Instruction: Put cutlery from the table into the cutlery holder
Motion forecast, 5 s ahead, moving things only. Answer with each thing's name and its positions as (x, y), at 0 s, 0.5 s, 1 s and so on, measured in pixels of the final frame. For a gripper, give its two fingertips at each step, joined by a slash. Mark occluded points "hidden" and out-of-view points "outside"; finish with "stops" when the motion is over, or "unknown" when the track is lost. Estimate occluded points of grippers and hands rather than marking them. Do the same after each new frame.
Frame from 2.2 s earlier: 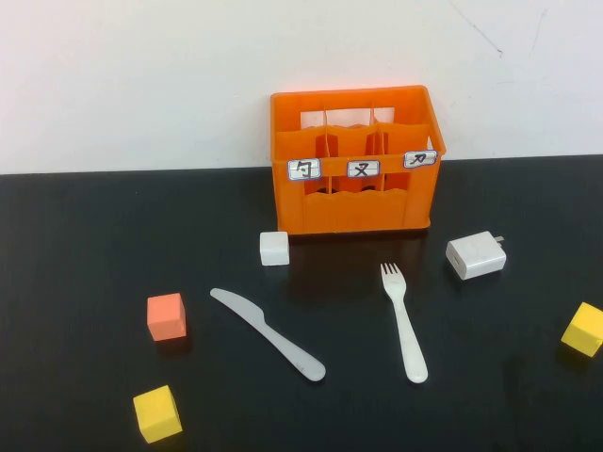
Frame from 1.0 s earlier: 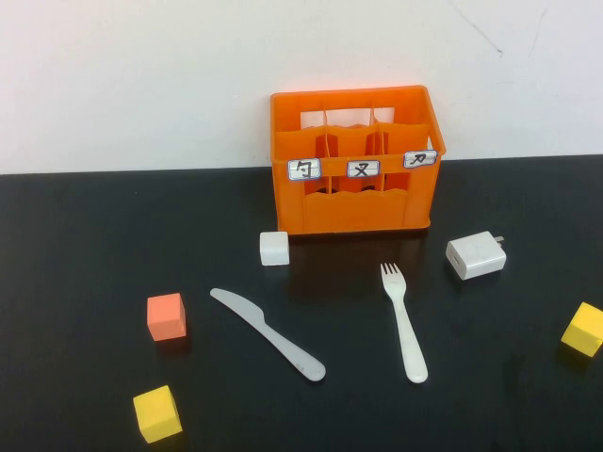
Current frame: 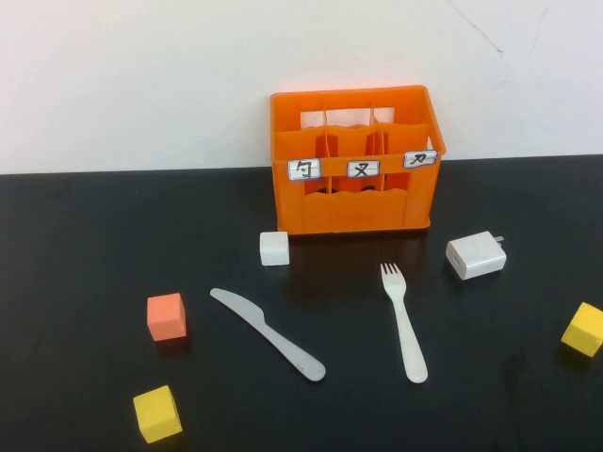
white plastic knife: (269, 333) (269, 333) (269, 333) (269, 333) (269, 333) (269, 333) (269, 333) (265, 334) (259, 337) (257, 342) (245, 288)
robot's left gripper: outside outside outside outside (157, 418)/(157, 418) (222, 315)/(222, 315) (249, 333)/(271, 327) (253, 338)/(298, 331) (256, 343)/(285, 342) (264, 346)/(273, 345) (251, 287)/(261, 287)

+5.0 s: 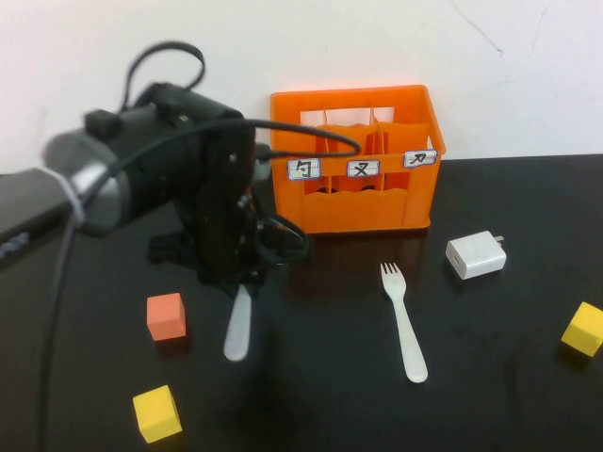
white plastic knife: (245, 288) (296, 203) (348, 119) (390, 56) (394, 80) (398, 105) (395, 133) (389, 146) stops
robot's left gripper: (251, 287)/(261, 287) (277, 144)/(287, 143) (361, 4)/(370, 2) (407, 51)/(416, 50) (428, 56)/(436, 55) (414, 84)/(422, 84) (401, 82)/(428, 85) (327, 97)/(328, 97) (169, 205)/(169, 205) (70, 375)/(71, 375) (39, 431)/(39, 431)
robot's right gripper: outside outside outside outside outside outside outside outside outside outside (537, 351)/(537, 351)

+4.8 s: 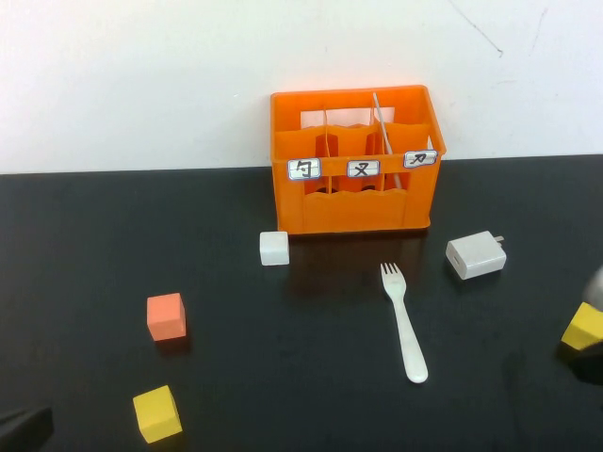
white plastic fork: (404, 323) (404, 323) (405, 323) (406, 323) (405, 326) (403, 329) (406, 332) (347, 243) (330, 139) (331, 65) (321, 63)
robot's left gripper: (47, 417)/(47, 417) (36, 421)/(36, 421) (36, 420)/(36, 420) (35, 422)/(35, 422) (35, 422)/(35, 422) (35, 422)/(35, 422) (34, 422)/(35, 422) (35, 421)/(35, 421) (29, 418)/(30, 418) (29, 417)/(29, 417) (24, 414)/(24, 414)
robot's right gripper: (582, 374)/(582, 374) (465, 316)/(465, 316) (395, 317)/(408, 306) (395, 331)/(430, 308) (400, 344)/(435, 320) (409, 347)/(419, 338) (409, 347)/(420, 337) (355, 262)/(366, 253) (331, 171)/(344, 163) (329, 83)/(343, 74) (317, 81)/(330, 73)

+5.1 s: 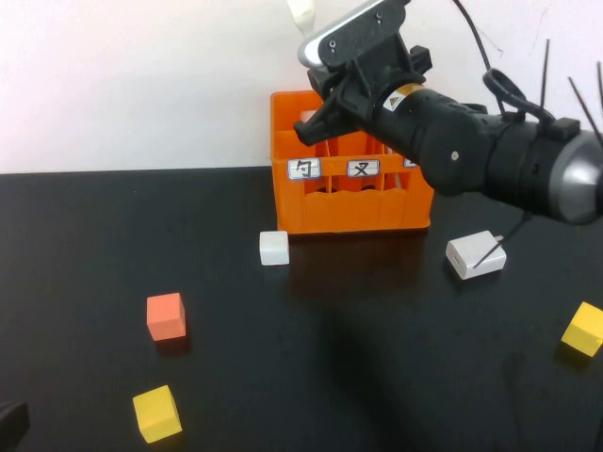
white plastic fork: (319, 62) (320, 94) (335, 129) (351, 172) stops
robot's left gripper: (22, 414)/(22, 414) (17, 413)/(17, 413) (16, 415)/(17, 415) (12, 415)/(12, 415) outside outside outside outside (6, 414)/(6, 414) outside outside
robot's right gripper: (315, 78)/(328, 70) (314, 104)/(326, 96) (333, 124)/(350, 111) (326, 128)/(340, 117) (383, 50)/(384, 49) (535, 135)/(536, 134) outside outside outside outside outside

